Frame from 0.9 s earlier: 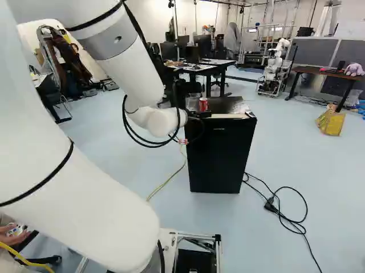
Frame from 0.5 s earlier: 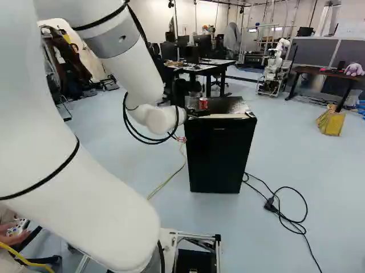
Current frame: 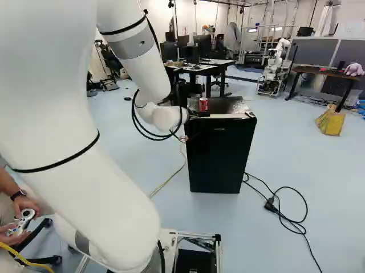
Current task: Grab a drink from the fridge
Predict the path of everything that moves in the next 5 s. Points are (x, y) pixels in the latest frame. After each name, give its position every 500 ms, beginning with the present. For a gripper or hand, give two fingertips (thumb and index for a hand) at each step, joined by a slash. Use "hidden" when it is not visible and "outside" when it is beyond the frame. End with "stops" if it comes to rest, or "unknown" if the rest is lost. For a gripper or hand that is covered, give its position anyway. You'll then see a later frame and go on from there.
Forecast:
red soda can: (204, 105) (204, 105) (204, 105) (204, 105) (204, 105) (205, 105) (206, 102) (206, 100) (203, 101) (197, 104) (192, 106)
silver game controller: (21, 223) (21, 223) (21, 223) (21, 223) (21, 223) (21, 223) (21, 223) (21, 223) (17, 222) (9, 221) (2, 220)
robot gripper: (190, 112)/(209, 114) (192, 109)/(210, 110) (194, 105)/(212, 107) (197, 104)/(216, 105) (198, 103)/(217, 104) (200, 103)/(214, 104) (201, 100)/(212, 101) (201, 97)/(212, 99) (197, 99)/(208, 100) (192, 102)/(203, 103) (186, 105)/(197, 106)
hand on the left: (17, 225)/(29, 233) (17, 225)/(29, 233) (16, 226)/(29, 233) (16, 225)/(28, 233) (12, 228)/(28, 232) (10, 230)/(27, 232) (12, 229)/(26, 232) (13, 232)/(28, 233) outside outside outside
hand on the right: (18, 217)/(36, 216) (18, 217)/(36, 216) (18, 217)/(36, 216) (18, 217)/(36, 216) (17, 217)/(36, 217) (17, 217)/(36, 217) (17, 217)/(36, 217) (21, 216)/(37, 217) (19, 216)/(30, 218) (11, 216)/(19, 219) (3, 217)/(8, 220)

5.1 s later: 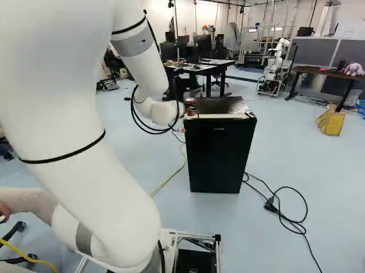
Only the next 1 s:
red soda can: (190, 107) (181, 115) (173, 124)
robot gripper: (185, 105)/(196, 106) (174, 113)/(187, 115) (167, 121)/(181, 123)

